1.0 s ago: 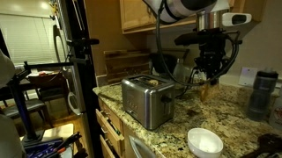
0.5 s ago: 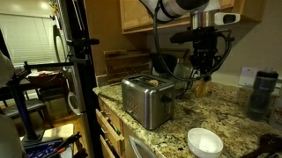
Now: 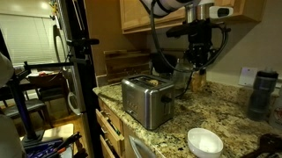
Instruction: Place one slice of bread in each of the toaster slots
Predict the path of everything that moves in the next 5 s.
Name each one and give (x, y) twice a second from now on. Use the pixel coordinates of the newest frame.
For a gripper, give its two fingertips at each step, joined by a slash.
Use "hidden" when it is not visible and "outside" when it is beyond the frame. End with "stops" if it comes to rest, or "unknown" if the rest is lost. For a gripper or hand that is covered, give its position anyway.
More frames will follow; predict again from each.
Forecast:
slice of bread: (198, 81) (193, 78) (187, 75) (180, 73) (174, 70) (171, 69) (167, 68) (160, 68) (153, 67) (151, 67) (149, 68)
gripper: (203, 74)/(200, 74) (198, 69)/(195, 69) (191, 68)/(188, 68) (185, 67)/(182, 67) (177, 65)/(174, 64) (175, 65)/(172, 65) (170, 63)/(167, 63) (162, 63)/(159, 63) (156, 62)/(154, 62) (155, 61)/(152, 61) (153, 63)/(150, 63)

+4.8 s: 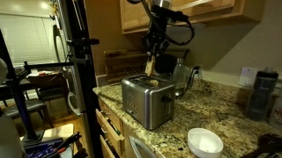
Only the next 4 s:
slice of bread: (150, 66) (147, 70) (145, 72) (147, 74) (148, 75) (149, 77) (149, 78) (148, 83) (147, 92)
gripper: (154, 62)/(151, 61) (151, 66)/(148, 65) (148, 68)/(146, 67) (147, 69)/(145, 68) (149, 71)/(147, 71) (152, 72)/(150, 71) (151, 73)/(149, 73) (152, 73)/(149, 73) (157, 71)/(147, 70)

